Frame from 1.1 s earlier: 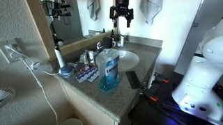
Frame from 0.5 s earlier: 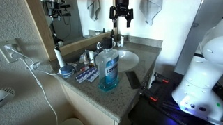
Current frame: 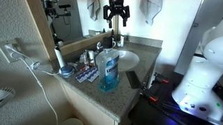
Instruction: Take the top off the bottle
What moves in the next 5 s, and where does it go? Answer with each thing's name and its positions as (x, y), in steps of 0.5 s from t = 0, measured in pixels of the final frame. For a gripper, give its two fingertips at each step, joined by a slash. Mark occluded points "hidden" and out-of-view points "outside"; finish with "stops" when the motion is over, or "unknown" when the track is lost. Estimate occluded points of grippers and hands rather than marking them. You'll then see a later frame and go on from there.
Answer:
black bottle cap: (108, 43) (108, 43) (108, 43) (108, 43) (108, 43) (108, 43) (108, 43) (108, 42) (107, 41) (106, 39) (105, 36)
gripper: (124, 27)/(111, 28) (121, 23)/(106, 25) (116, 24)/(100, 25) (112, 29)/(95, 30) (111, 33)/(92, 35) (114, 38)/(95, 41) (116, 37)/(98, 41) (111, 40)/(102, 42) (110, 40)/(102, 42) (109, 37)/(101, 38) (107, 35)/(99, 36)

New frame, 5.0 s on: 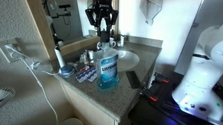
black bottle cap: (105, 36) (106, 29) (99, 28) (92, 27) (87, 38) (85, 48) (85, 57) (86, 66) (89, 71) (91, 74) (91, 75)
gripper: (107, 35)/(99, 36) (107, 29)/(99, 29) (102, 17)/(94, 17) (94, 25)/(86, 26) (88, 38)/(81, 39) (85, 46)/(80, 48) (84, 55)/(79, 57) (87, 64)/(82, 67) (89, 69)/(84, 72) (92, 67)/(83, 72) (91, 64)/(81, 69)

